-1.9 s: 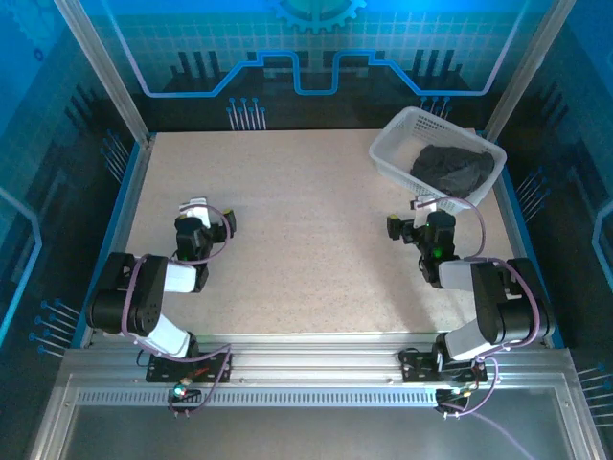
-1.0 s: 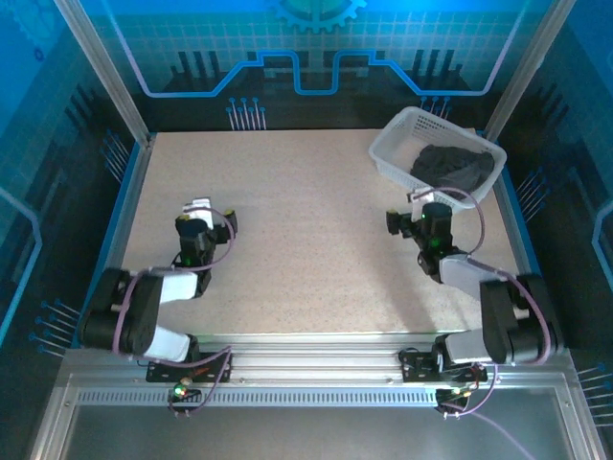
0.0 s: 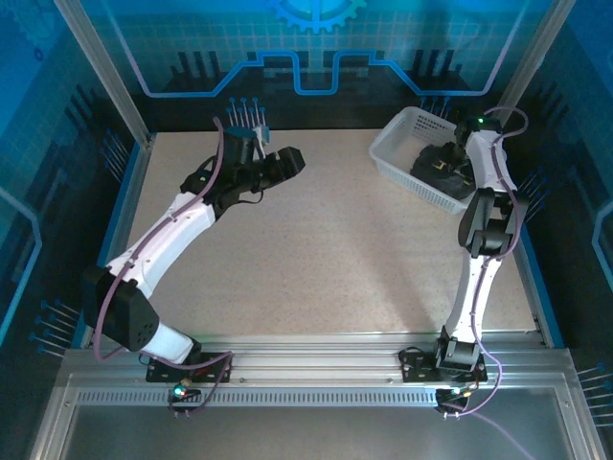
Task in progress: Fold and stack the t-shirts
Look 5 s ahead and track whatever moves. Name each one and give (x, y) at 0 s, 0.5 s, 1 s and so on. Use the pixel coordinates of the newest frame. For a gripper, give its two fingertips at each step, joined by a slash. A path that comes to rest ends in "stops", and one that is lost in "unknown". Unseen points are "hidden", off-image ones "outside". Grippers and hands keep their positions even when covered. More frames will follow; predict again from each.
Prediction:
dark grey t-shirt: (451, 170) (436, 140) (416, 115) (342, 134) (272, 218) (272, 218) (272, 218) (271, 219) (266, 224) (258, 235) (269, 231)
robot's left gripper: (281, 171)/(301, 161) (282, 173)/(296, 165) (272, 177)/(288, 169) (213, 180)/(234, 165) (199, 231)/(219, 215) (227, 257)/(240, 243) (243, 232)/(261, 219) (243, 229)/(243, 229) (190, 231)/(190, 231) (164, 235)/(164, 235) (171, 202)/(171, 202)
robot's right gripper: (442, 168)/(463, 180) (452, 149)/(452, 149) (445, 48)/(446, 48) (286, 78)/(300, 79) (302, 194)/(322, 194) (355, 188)/(366, 191) (359, 167)/(372, 171) (299, 176)/(316, 179) (303, 213)/(316, 218) (324, 232)/(324, 232) (347, 214)/(347, 214)

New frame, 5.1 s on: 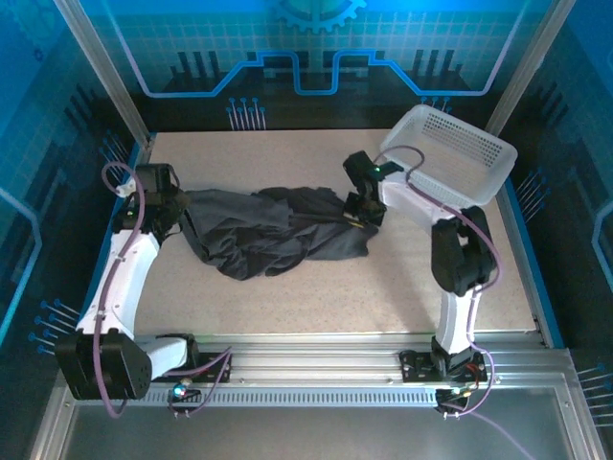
dark grey t-shirt: (271, 231) (285, 238) (285, 238) (285, 238) (284, 217) (273, 142) (271, 145) (284, 213) stops
robot's left gripper: (172, 202)/(172, 202) (171, 225)/(175, 220) (215, 225)/(229, 207) (241, 229)/(246, 220) (224, 185)/(224, 185) (161, 44)/(161, 43) (179, 121)/(178, 120) (212, 283)/(217, 261) (181, 251)/(187, 233) (203, 258)/(210, 241) (214, 268)/(222, 258)
robot's right gripper: (357, 223)/(357, 223) (347, 207)/(363, 213) (338, 199)/(353, 204) (351, 201)/(351, 201) (354, 159)/(354, 159) (380, 38)/(380, 38) (405, 81)/(405, 81) (389, 231)/(402, 240) (389, 232)/(401, 238) (382, 242)/(396, 248) (385, 239)/(398, 246)

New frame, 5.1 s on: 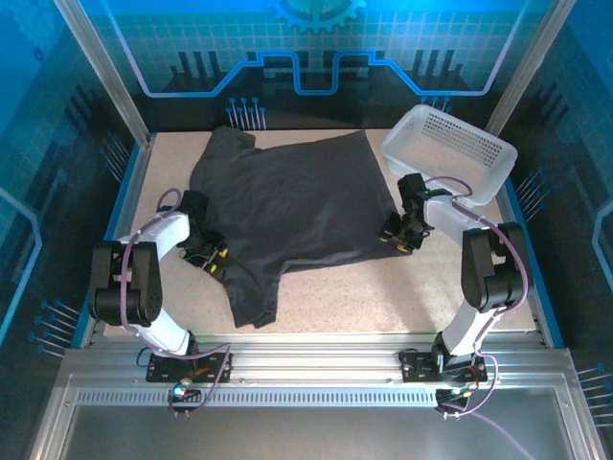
robot's left gripper: (214, 267)/(222, 257) (218, 260)/(225, 250) (220, 263)/(226, 255) (211, 247)/(212, 247) (184, 268)/(184, 267) (173, 270)/(185, 252) (184, 278)/(191, 267) (179, 268)/(179, 267) (175, 265)/(175, 264) (177, 263)/(177, 262) (180, 245)/(180, 245)
robot's right gripper: (385, 240)/(398, 246) (385, 239)/(398, 246) (386, 238)/(399, 245) (401, 247)/(410, 255) (405, 251)/(405, 251) (402, 246)/(410, 252) (401, 244)/(412, 252) (405, 243)/(414, 251) (394, 252)/(406, 261) (386, 259)/(396, 269) (387, 252)/(387, 252)

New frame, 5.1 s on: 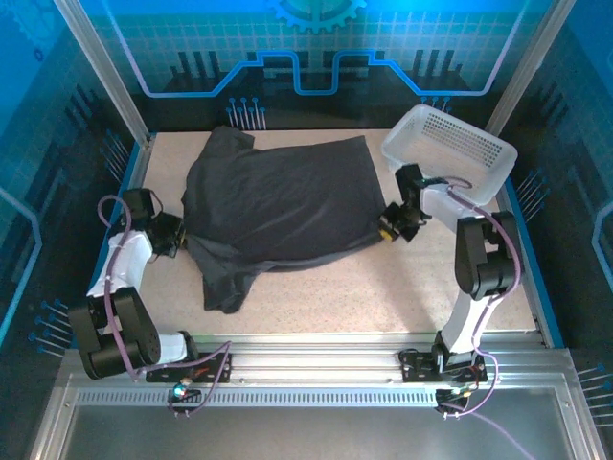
dark grey t-shirt: (275, 210) (270, 150) (274, 167) (274, 178) (273, 182) (272, 195) (270, 204) (272, 206) stops
robot's left gripper: (181, 234)/(181, 234) (143, 120)/(143, 120) (94, 55)/(94, 55) (154, 85)/(153, 84) (109, 70)/(109, 69) (201, 255)/(205, 239) (199, 258)/(202, 248) (192, 270)/(194, 265) (184, 265)/(192, 249) (197, 307)/(206, 293) (200, 304)/(208, 291)
robot's right gripper: (385, 235)/(385, 235) (404, 109)/(404, 109) (448, 62)/(448, 63) (374, 63)/(374, 63) (410, 65)/(410, 65) (383, 210)/(395, 218) (357, 224)/(363, 226) (373, 225)/(379, 227) (378, 223)/(388, 226) (392, 243)/(404, 249) (390, 244)/(402, 250)

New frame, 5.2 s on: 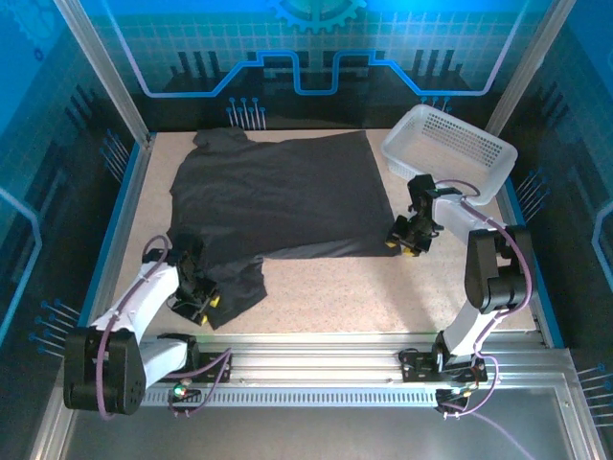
dark grey t-shirt: (274, 208) (274, 208) (274, 209) (276, 212) (279, 217) (282, 213) (284, 201) stops
robot's left gripper: (204, 318)/(213, 306) (212, 325)/(219, 316) (213, 316)/(213, 315) (207, 313)/(208, 313) (196, 317)/(197, 317) (203, 248)/(203, 248) (195, 205)/(196, 205) (198, 183)/(198, 183) (189, 190)/(203, 176) (180, 245)/(186, 234) (183, 251)/(186, 244)
robot's right gripper: (391, 245)/(403, 251) (390, 245)/(402, 251) (393, 247)/(402, 254) (397, 252)/(400, 254) (407, 263)/(407, 263) (400, 249)/(400, 249) (392, 213)/(393, 213) (390, 207)/(390, 207) (383, 198)/(394, 204) (379, 225)/(384, 227) (379, 229)/(386, 230)

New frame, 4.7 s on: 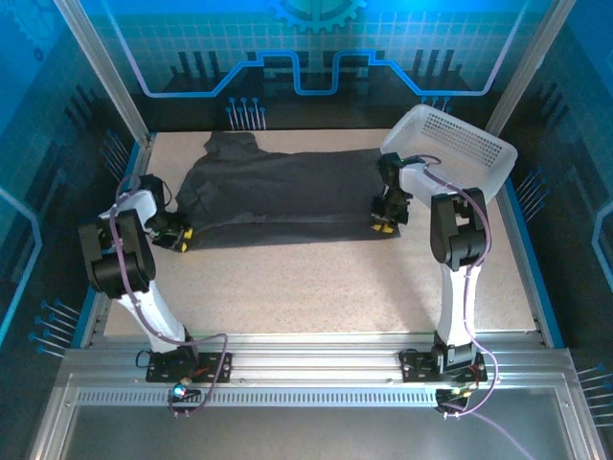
dark grey t-shirt: (284, 195) (286, 207) (289, 236) stops
robot's left gripper: (184, 247)/(188, 239) (183, 260)/(187, 253) (179, 296)/(185, 283) (212, 277)/(219, 260) (222, 266)/(223, 263) (243, 222)/(244, 222) (260, 224)/(262, 224) (247, 231)/(262, 223) (267, 260)/(282, 245) (271, 246)/(284, 232) (266, 248)/(284, 230)
robot's right gripper: (378, 229)/(383, 230) (383, 239)/(390, 241) (395, 277)/(407, 280) (353, 226)/(369, 232) (351, 225)/(364, 232) (356, 222)/(370, 229) (360, 221)/(373, 228) (380, 252)/(397, 266) (382, 248)/(397, 266) (384, 230)/(396, 247) (389, 231)/(402, 249)

